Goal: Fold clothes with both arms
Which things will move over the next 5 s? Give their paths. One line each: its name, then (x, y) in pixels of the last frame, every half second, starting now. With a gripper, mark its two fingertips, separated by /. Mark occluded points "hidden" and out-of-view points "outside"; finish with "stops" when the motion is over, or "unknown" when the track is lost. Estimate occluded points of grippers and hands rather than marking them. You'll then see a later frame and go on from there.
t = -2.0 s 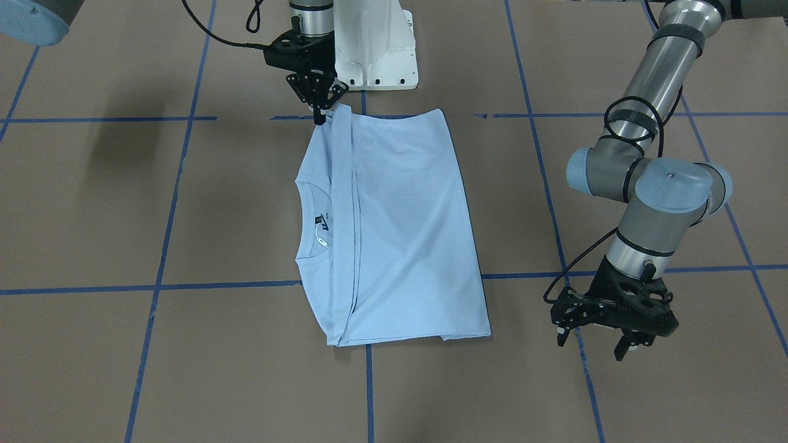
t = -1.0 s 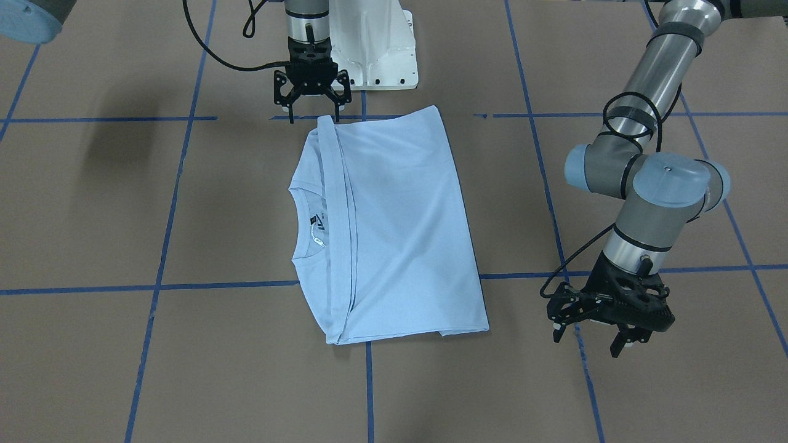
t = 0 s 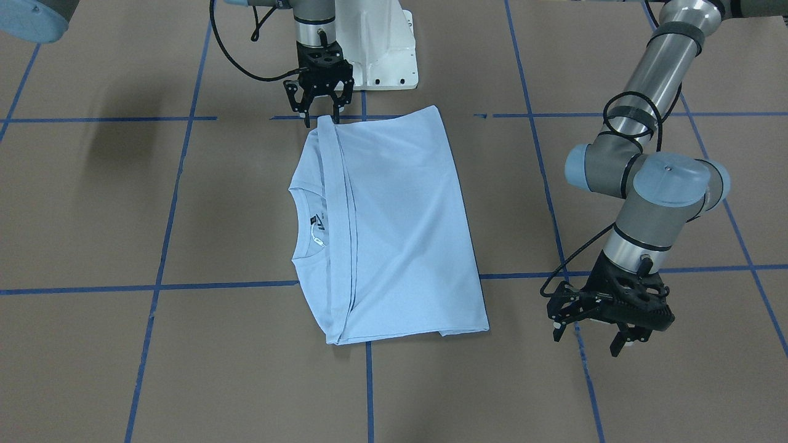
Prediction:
robot's right gripper: (336, 122)/(309, 127) (331, 124)/(319, 126) (329, 123)/(325, 124) (330, 122)/(330, 122) (310, 124)/(310, 124) (290, 119)/(290, 119) (305, 117)/(287, 117) (318, 134)/(278, 136) (320, 146)/(290, 148) (321, 149)/(300, 150) (314, 149)/(313, 150)

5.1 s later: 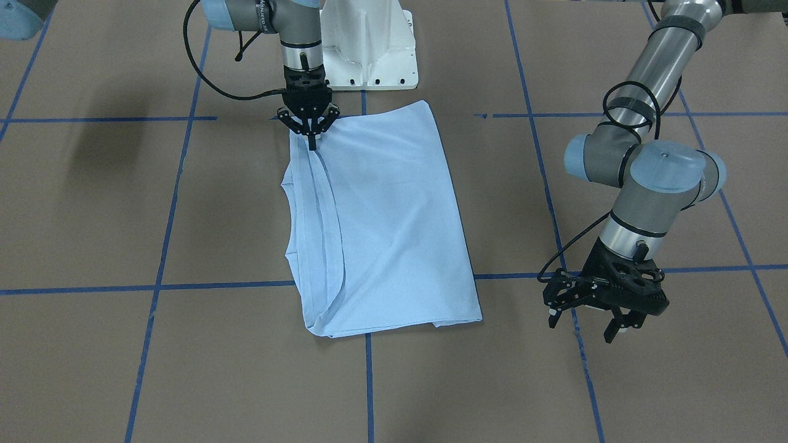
robot's left gripper: (603, 340)/(552, 326) (601, 339)/(550, 325) (601, 339)/(550, 325) (599, 338)/(548, 324) (576, 309)/(529, 296) (520, 193)/(483, 180) (457, 128)/(425, 123) (433, 117)/(410, 116) (429, 109)/(406, 108) (425, 109)/(404, 109) (415, 111)/(410, 111)
robot's right gripper: (313, 149)/(313, 149) (311, 150)/(311, 150) (291, 148)/(291, 148) (295, 144)/(285, 143) (315, 137)/(278, 140) (302, 146)/(269, 146) (298, 153)/(266, 151) stops

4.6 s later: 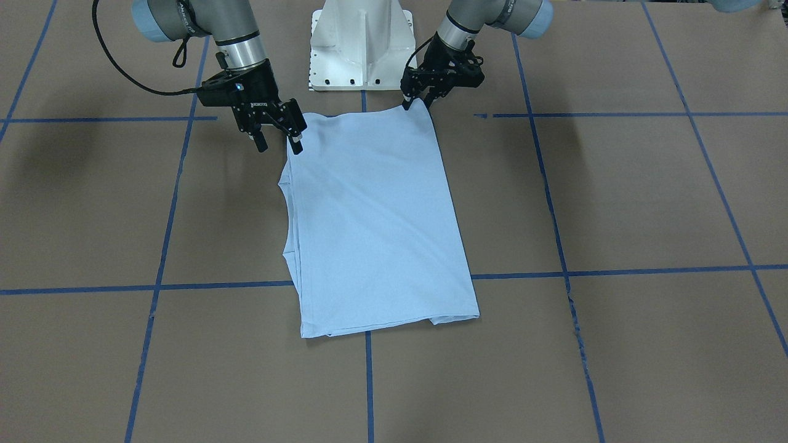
light blue T-shirt: (374, 223) (374, 223) (374, 223) (374, 223) (374, 223) (374, 223) (374, 223) (374, 222) (374, 204) (374, 186) (374, 174)
robot's left gripper: (423, 110)/(404, 109) (413, 111)/(411, 111) (411, 111)/(410, 111) (411, 111)/(410, 111) (411, 111)/(410, 111) (411, 112)/(411, 112) (411, 111)/(410, 111) (408, 106)/(408, 106) (409, 48)/(408, 48) (412, 25)/(411, 25) (421, 89)/(420, 89)
robot's right gripper: (298, 154)/(266, 152) (301, 152)/(270, 149) (316, 133)/(290, 124) (319, 126)/(294, 115) (320, 131)/(298, 120) (322, 135)/(303, 126) (317, 136)/(311, 133) (318, 133)/(316, 132) (310, 84)/(308, 84) (309, 75)/(308, 75) (315, 134)/(313, 133)

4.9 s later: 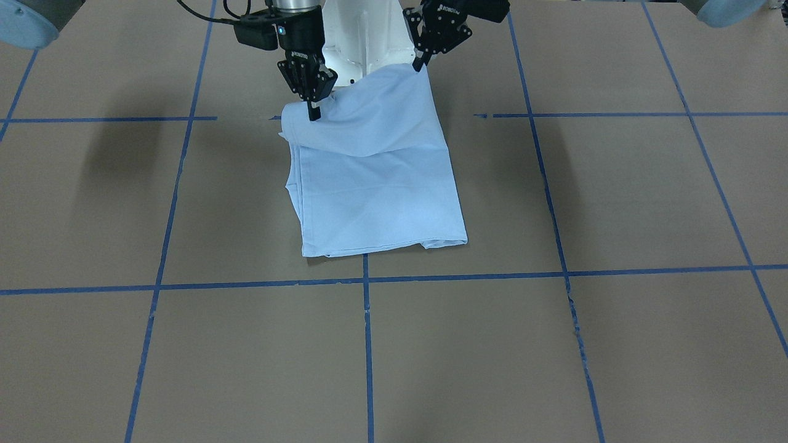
light blue T-shirt: (374, 171) (375, 187) (376, 201) (376, 207) (373, 211) (371, 215) stops
robot's left gripper: (418, 74)/(417, 74) (433, 151)/(432, 151) (445, 199)/(444, 199) (443, 208)/(441, 208) (446, 213)/(445, 213) (450, 215)/(445, 215) (469, 211)/(430, 208) (471, 210)/(428, 206) (471, 210)/(428, 206) (472, 211)/(429, 206) (462, 211)/(421, 208)
robot's right gripper: (315, 122)/(313, 121) (325, 182)/(323, 181) (330, 214)/(328, 213) (326, 228)/(325, 226) (327, 242)/(325, 241) (321, 250)/(318, 249) (350, 236)/(318, 230) (363, 215)/(321, 213) (340, 251)/(297, 247) (285, 313)/(237, 305) (260, 334)/(207, 327)

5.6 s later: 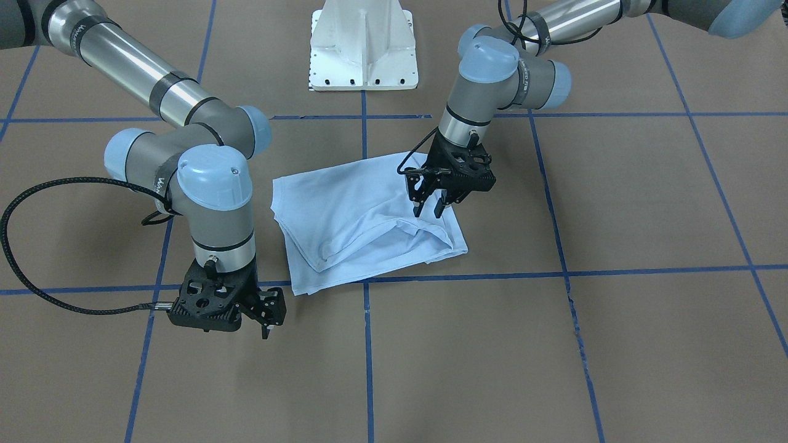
light blue T-shirt: (368, 220) (368, 220) (368, 220) (369, 221) (373, 224) (376, 227) (380, 229) stops
robot's left gripper: (436, 217)/(416, 215) (438, 225)/(422, 225) (443, 230)/(424, 230) (439, 228)/(420, 228) (432, 230)/(431, 230) (456, 254)/(455, 254) (473, 265)/(455, 266) (518, 256)/(473, 251) (646, 225)/(592, 212) outside/(775, 166) outside
robot's right gripper: (264, 335)/(211, 328) (266, 333)/(214, 327) (269, 330)/(217, 324) (271, 328)/(220, 322) (275, 325)/(223, 320) (275, 325)/(224, 319) (276, 324)/(225, 319) (243, 323)/(188, 324) (62, 320)/outside outside outside

